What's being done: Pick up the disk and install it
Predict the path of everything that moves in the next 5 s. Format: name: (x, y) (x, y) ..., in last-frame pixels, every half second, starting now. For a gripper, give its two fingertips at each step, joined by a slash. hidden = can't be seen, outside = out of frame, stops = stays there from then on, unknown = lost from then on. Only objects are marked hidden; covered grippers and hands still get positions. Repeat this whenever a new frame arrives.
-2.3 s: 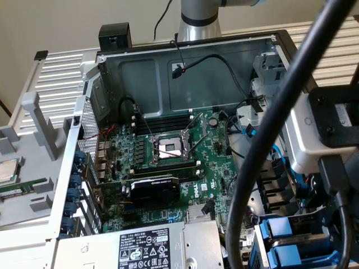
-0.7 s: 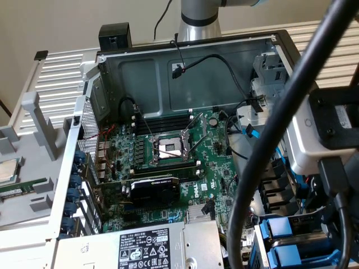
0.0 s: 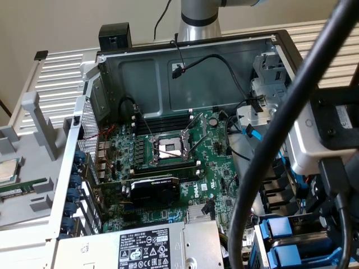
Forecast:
black robot gripper: (321, 247)/(313, 234) (322, 242)/(314, 229) (322, 234)/(314, 222) (321, 227)/(313, 216) (320, 225)/(312, 214) (319, 223)/(311, 211) (318, 222)/(311, 210) (318, 221)/(311, 209) (317, 220)/(310, 208) stops

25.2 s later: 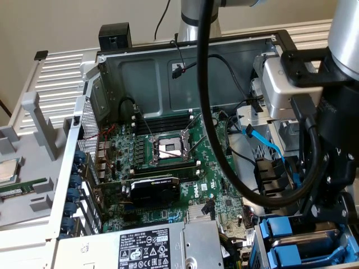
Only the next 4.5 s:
black robot gripper: (312, 229)/(305, 216) (312, 229)/(305, 216) (313, 228)/(306, 216) (314, 227)/(307, 215) (316, 221)/(309, 209) (319, 211)/(312, 199) (321, 207)/(315, 194) stops

